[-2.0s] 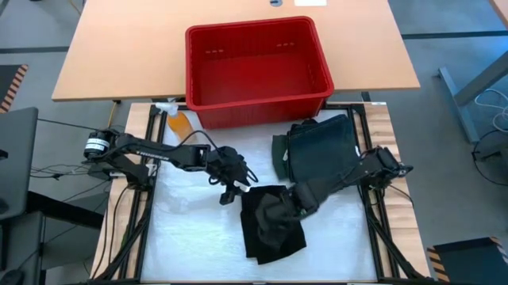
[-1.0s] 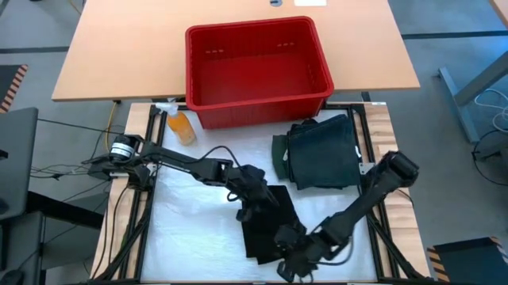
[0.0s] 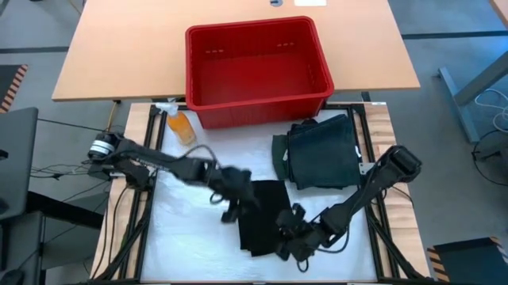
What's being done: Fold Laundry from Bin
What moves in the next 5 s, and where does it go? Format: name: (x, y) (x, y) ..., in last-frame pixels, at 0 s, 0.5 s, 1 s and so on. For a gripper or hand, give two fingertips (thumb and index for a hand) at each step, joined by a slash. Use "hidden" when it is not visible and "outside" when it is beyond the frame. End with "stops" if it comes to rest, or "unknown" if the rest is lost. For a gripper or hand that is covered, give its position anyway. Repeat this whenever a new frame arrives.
black folded garment: (266, 218) (266, 217) (266, 217) (265, 217) (264, 217) (264, 217) (264, 217) (262, 219) (274, 204) (313, 159) (321, 149)
robot's left gripper: (256, 199)/(253, 209) (262, 219)/(264, 228) (249, 236)/(253, 244) (247, 234)/(249, 243) (236, 212)/(239, 219) (226, 203)/(235, 210) (241, 210)/(250, 215) (247, 212)/(249, 214) (262, 202)/(263, 202) (296, 151)/(297, 152) (310, 144)/(311, 144)
robot's right gripper: (269, 230)/(270, 230) (268, 203)/(268, 203) (267, 194)/(267, 193) (264, 188)/(264, 188) (282, 213)/(286, 210) (281, 220)/(294, 213) (277, 217)/(290, 210) (274, 216)/(277, 214) (275, 207)/(276, 206) (321, 158)/(322, 157) (342, 147)/(343, 146)

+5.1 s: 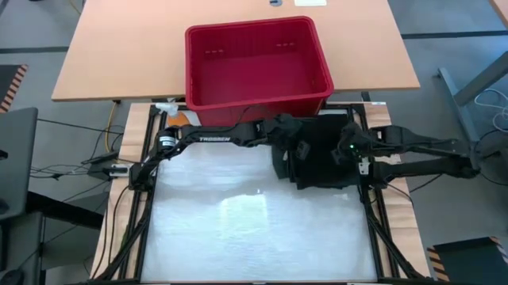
robot's left gripper: (308, 142)/(309, 143) (299, 131)/(303, 135) (290, 116)/(294, 121) (300, 106)/(303, 112) (289, 95)/(293, 102) (279, 91)/(282, 100) (270, 104)/(272, 112) (257, 101)/(258, 110) (247, 91)/(249, 101) (250, 62)/(255, 70) (262, 94)/(263, 101)
robot's right gripper: (343, 146)/(344, 145) (345, 134)/(356, 129) (314, 122)/(321, 118) (319, 133)/(320, 133) (313, 118)/(315, 117) (314, 134)/(315, 133) (316, 132)/(323, 128) (323, 127)/(333, 121) (309, 128)/(319, 121) (301, 92)/(309, 86) (306, 112)/(312, 107)

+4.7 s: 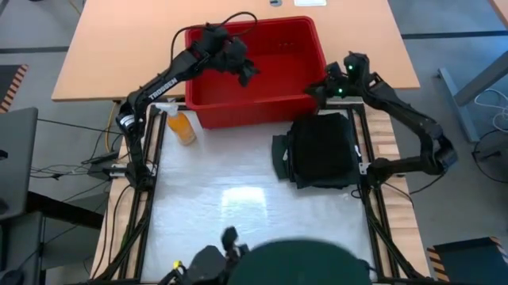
black folded garment: (321, 147) (321, 147) (321, 147) (299, 149) (278, 150) (274, 150) (274, 150) (275, 150) (280, 151) (277, 151) (274, 149)
dark teal folded shorts: (322, 154) (322, 154) (322, 154) (301, 156) (280, 157) (277, 158) (278, 158) (278, 158) (282, 158) (278, 157) (274, 156)
dark green folded garment: (305, 155) (305, 155) (305, 155) (284, 156) (263, 157) (260, 158) (260, 158) (260, 158) (265, 158) stops
robot's left gripper: (255, 63)/(260, 69) (265, 119)/(265, 126) (270, 143)/(274, 148) (268, 153)/(276, 157) (242, 150)/(249, 153) (238, 150)/(245, 153) (237, 150)/(245, 153) (224, 158)/(234, 160) (239, 162)/(248, 163) (243, 165)/(251, 166) (254, 166)/(258, 166)
robot's right gripper: (301, 90)/(307, 85) (325, 128)/(334, 125) (345, 146)/(357, 146) (331, 149)/(341, 149) (300, 153)/(308, 154) (315, 148)/(325, 149) (315, 151)/(324, 153) (317, 153)/(326, 155) (309, 157)/(318, 161) (295, 159)/(301, 162) (287, 160)/(288, 161)

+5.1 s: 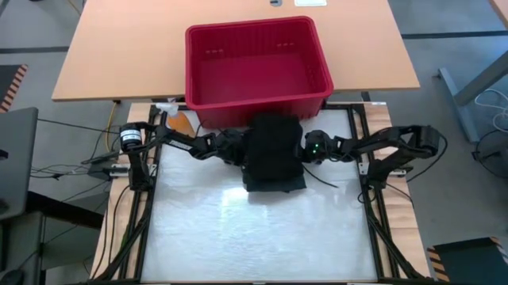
black folded garment: (274, 149) (278, 145) (283, 125) (273, 66) (255, 47) (250, 61) (252, 70) (254, 69) (257, 70) stops
dark teal folded shorts: (274, 156) (279, 154) (283, 134) (272, 77) (258, 56) (255, 68) (256, 74) (258, 73) (260, 74) stops
dark green folded garment: (268, 158) (271, 153) (275, 133) (263, 76) (251, 57) (247, 72) (247, 78) (248, 78) (250, 79) stops
hand on the left: outside outside outside outside (225, 243)/(217, 231) (213, 245)/(207, 233) (200, 238)/(194, 227) (218, 247)/(210, 236) (227, 251)/(220, 240) (225, 251)/(217, 241) outside
hand on the right: outside outside outside outside (279, 233)/(287, 222) (290, 230)/(297, 219) (294, 231)/(302, 220) (296, 228)/(304, 218) (302, 234)/(310, 224) (315, 249)/(323, 238) outside
robot's left gripper: (256, 164)/(258, 164) (264, 163)/(265, 163) (268, 146)/(268, 146) (258, 87)/(259, 86) (244, 69)/(246, 68) (226, 78)/(229, 78) (211, 68)/(217, 69) (217, 41)/(221, 43) (240, 70)/(242, 71) (241, 69)/(242, 69) (237, 53)/(238, 53)
robot's right gripper: (287, 159)/(288, 160) (290, 155)/(291, 156) (293, 136)/(294, 136) (285, 72)/(286, 73) (266, 52)/(267, 53) (273, 64)/(274, 64) (282, 75)/(283, 75) (284, 73)/(286, 73) (284, 67)/(287, 67) (294, 63)/(301, 60) (293, 58)/(300, 53)

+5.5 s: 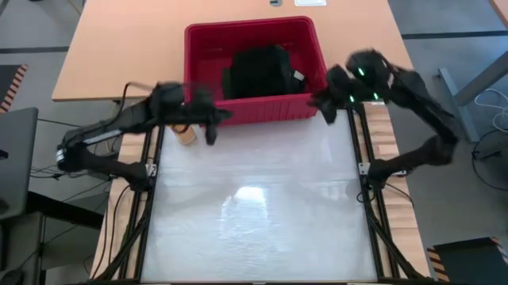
robot's left gripper: (234, 109)/(234, 109) (223, 144)/(223, 144) (218, 158)/(218, 158) (198, 155)/(198, 155) (194, 154)/(194, 154) (199, 161)/(199, 161) stops
robot's right gripper: (307, 103)/(311, 95) (310, 147)/(310, 139) (301, 164)/(300, 157) (317, 157)/(317, 156) (318, 159)/(318, 159) stops

